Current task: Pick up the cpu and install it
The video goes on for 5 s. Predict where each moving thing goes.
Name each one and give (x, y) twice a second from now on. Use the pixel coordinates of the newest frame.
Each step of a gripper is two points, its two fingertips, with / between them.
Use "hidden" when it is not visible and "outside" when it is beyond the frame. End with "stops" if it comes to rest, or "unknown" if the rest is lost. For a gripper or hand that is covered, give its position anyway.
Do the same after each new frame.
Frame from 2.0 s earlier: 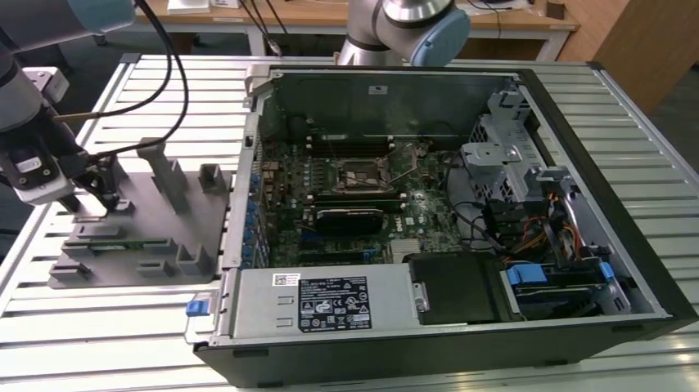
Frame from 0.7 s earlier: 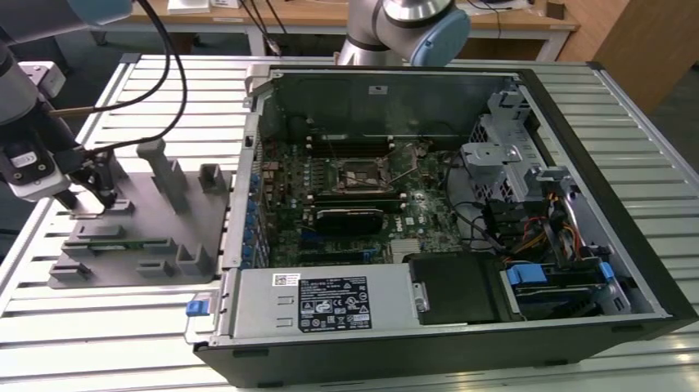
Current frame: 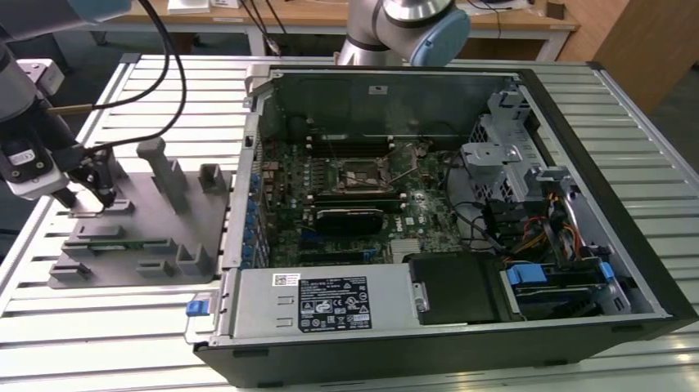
silver square CPU: (87, 205) (87, 203) (86, 202) (85, 201) (84, 200) (83, 198) (82, 197) (81, 196) stops

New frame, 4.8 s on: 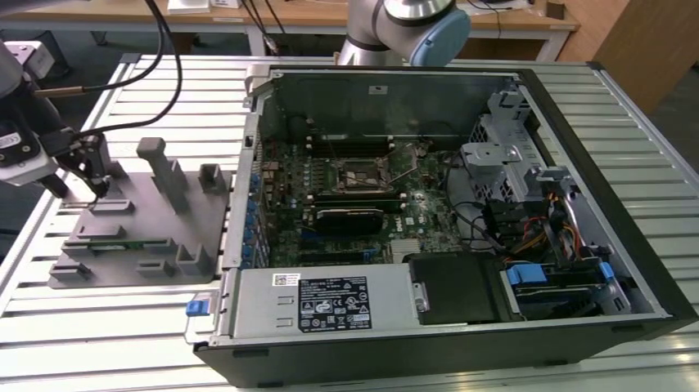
silver square CPU: (79, 193) (78, 192) (77, 191) (76, 189) (74, 185) (72, 182) (69, 179) (66, 176) (63, 174) (60, 171) (58, 169)
gripper: (104, 197)/(71, 199) (103, 196)/(70, 198) (102, 195)/(69, 197) (101, 194)/(68, 195) (99, 191)/(65, 192) (96, 187)/(62, 188) (93, 183)/(59, 185) (91, 181)/(57, 182) (90, 178)/(55, 180) (88, 176)/(53, 177) (86, 173)/(51, 175)

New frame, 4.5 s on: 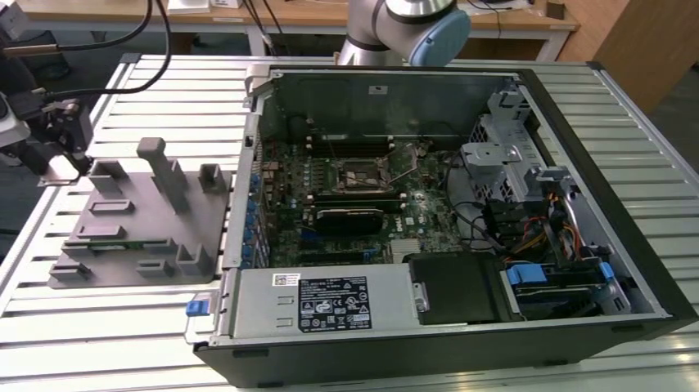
silver square CPU: (60, 171) (58, 169) (56, 166) (54, 164) (51, 161) (49, 159) (46, 156) (44, 154) (42, 151) (39, 148) (37, 146)
gripper: (88, 176)/(53, 177) (86, 173)/(51, 175) (84, 171)/(48, 172) (83, 168)/(46, 170) (81, 166)/(44, 168) (79, 163)/(42, 165) (77, 161)/(40, 163) (75, 159)/(38, 160) (74, 156)/(36, 158) (72, 153)/(34, 155) (70, 151)/(32, 152)

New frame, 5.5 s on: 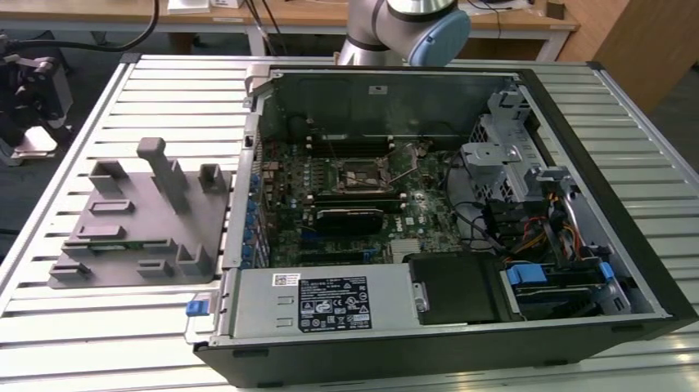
silver square CPU: (35, 144) (33, 141) (30, 138) (28, 135) (25, 132) (23, 128) (22, 125) (20, 122) (17, 118) (14, 113) (10, 108)
gripper: (68, 148)/(29, 150) (66, 146)/(27, 147) (64, 143)/(25, 144) (62, 140)/(23, 142) (60, 137)/(21, 139) (58, 135)/(18, 136) (56, 132)/(16, 133) (55, 129)/(14, 130) (52, 126)/(11, 127) (49, 121)/(7, 123) (45, 116)/(2, 117)

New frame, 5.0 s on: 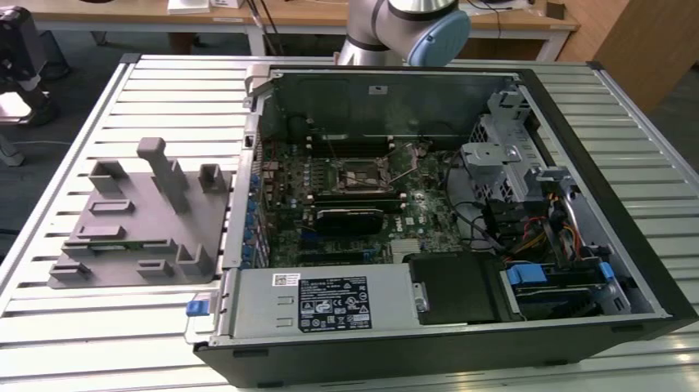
silver square CPU: (10, 108) (7, 105) (5, 103) (5, 103) (10, 103) (14, 103) (20, 103) (24, 103) (27, 103) (30, 103) (33, 103)
gripper: (45, 116)/(2, 117) (41, 111)/outside (41, 111)/outside (42, 111)/outside (46, 111)/(3, 112) (50, 111)/(7, 112) (54, 111)/(11, 112) (58, 111)/(16, 112) (63, 111)/(21, 112) (67, 111)/(24, 112) (69, 111)/(27, 112)

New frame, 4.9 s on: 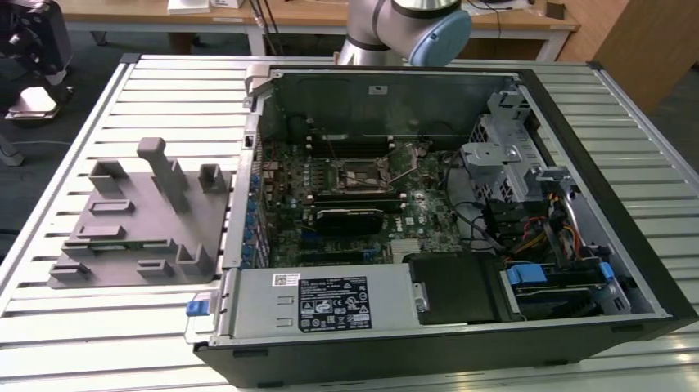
silver square CPU: (33, 103) (35, 103) (37, 103) (39, 103) (43, 103) (46, 103) (50, 103) (56, 103) (61, 103) (67, 103) (76, 103)
gripper: (69, 111)/(26, 112) (70, 111)/(28, 112) (72, 111)/(30, 112) (75, 111)/(32, 112) (77, 111)/(35, 112) (80, 111)/(38, 112) (84, 111)/(42, 112) (89, 111)/(47, 112) (94, 111)/(53, 112) (100, 111)/(59, 112) (108, 111)/(67, 112)

